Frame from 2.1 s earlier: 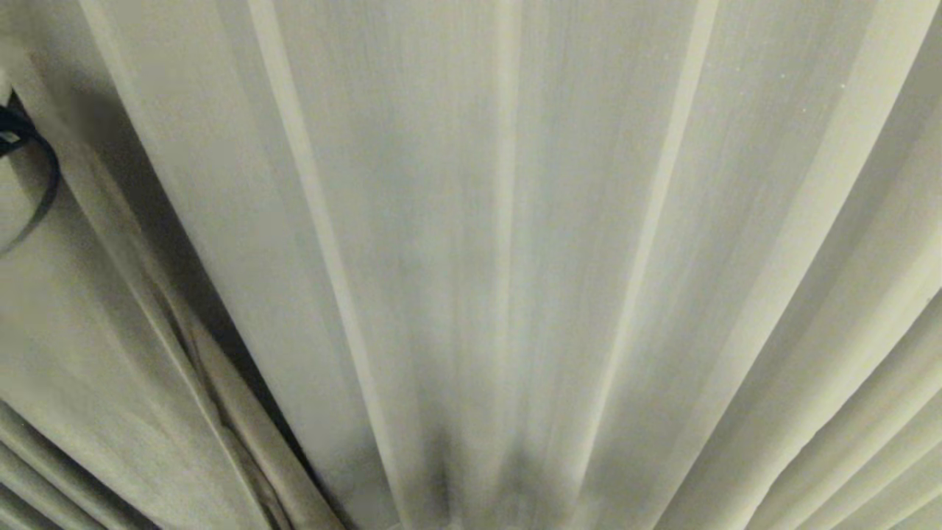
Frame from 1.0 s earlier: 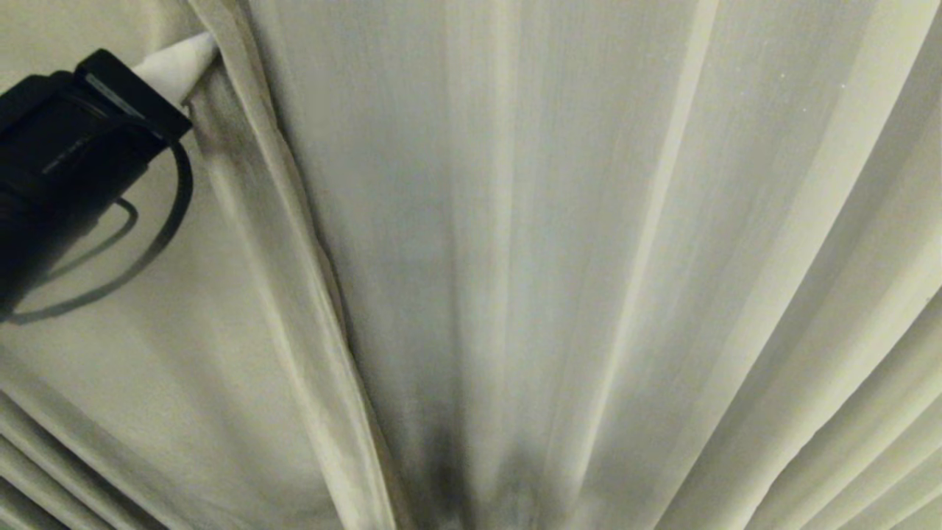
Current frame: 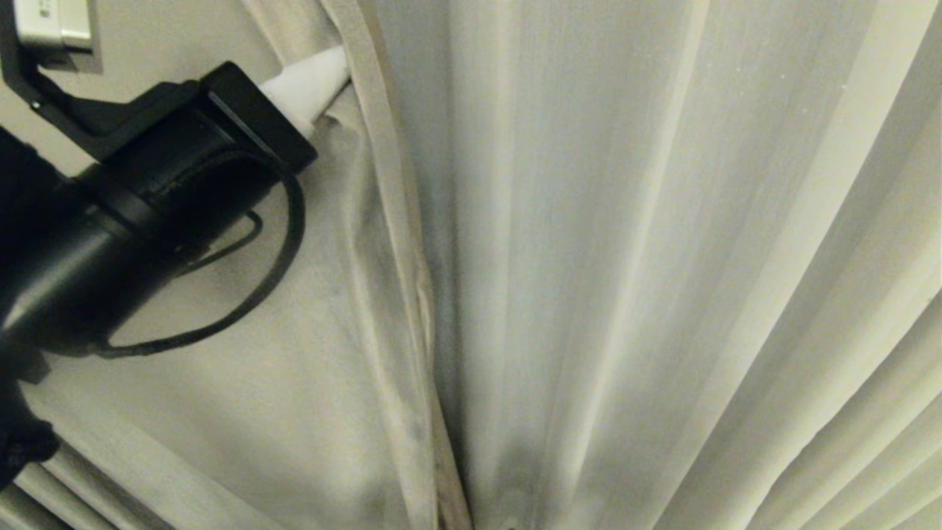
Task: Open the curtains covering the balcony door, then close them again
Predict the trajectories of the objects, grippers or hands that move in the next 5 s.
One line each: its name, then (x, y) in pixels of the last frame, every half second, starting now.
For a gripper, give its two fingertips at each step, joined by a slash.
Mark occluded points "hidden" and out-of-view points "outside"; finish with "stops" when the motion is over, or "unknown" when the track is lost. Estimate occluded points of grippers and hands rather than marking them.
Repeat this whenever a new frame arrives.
left beige curtain panel: (212, 280) (235, 274) (233, 280) (186, 295) (158, 298) (148, 301) (169, 287) (208, 274) (262, 264) (294, 258) (332, 254)
robot's left gripper: (366, 69)/(368, 67) (430, 85)/(433, 83) (403, 112)/(406, 111) (260, 86)/(263, 85) (201, 95)/(209, 93) (159, 145)/(207, 131) (35, 247)/(90, 243) outside/(5, 465) (25, 486)/(27, 488) (83, 518)/(86, 519) outside

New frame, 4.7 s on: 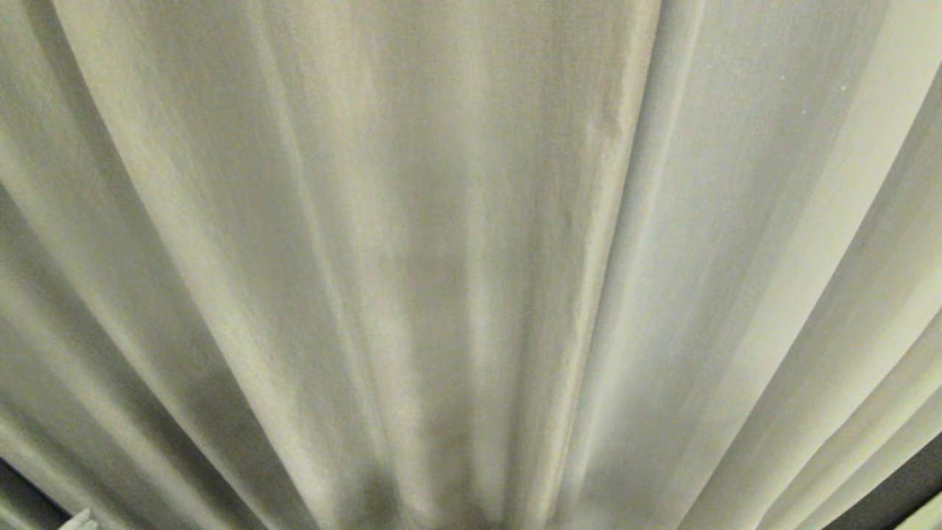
left beige curtain panel: (305, 256) (346, 253) (396, 256) (446, 259) (459, 261) (466, 262) stops
right beige curtain panel: (913, 502) (907, 496) (902, 492) (897, 488) (883, 468) (899, 493) hidden hidden hidden hidden hidden
robot's left gripper: (79, 528)/(82, 528) outside outside stops

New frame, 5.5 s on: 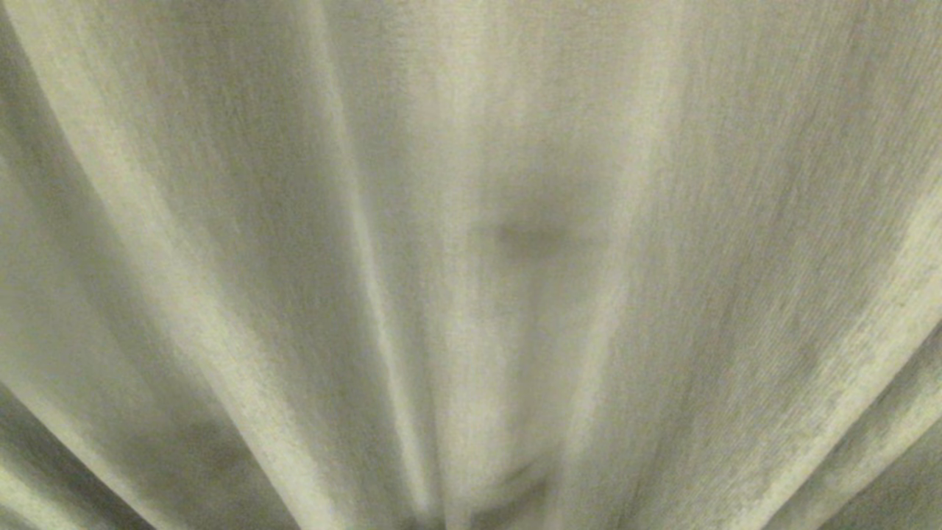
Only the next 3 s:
left beige curtain panel: (456, 259) (401, 252) (282, 262) (267, 264) stops
right beige curtain panel: (885, 462) (856, 353) (751, 276) (738, 267) stops

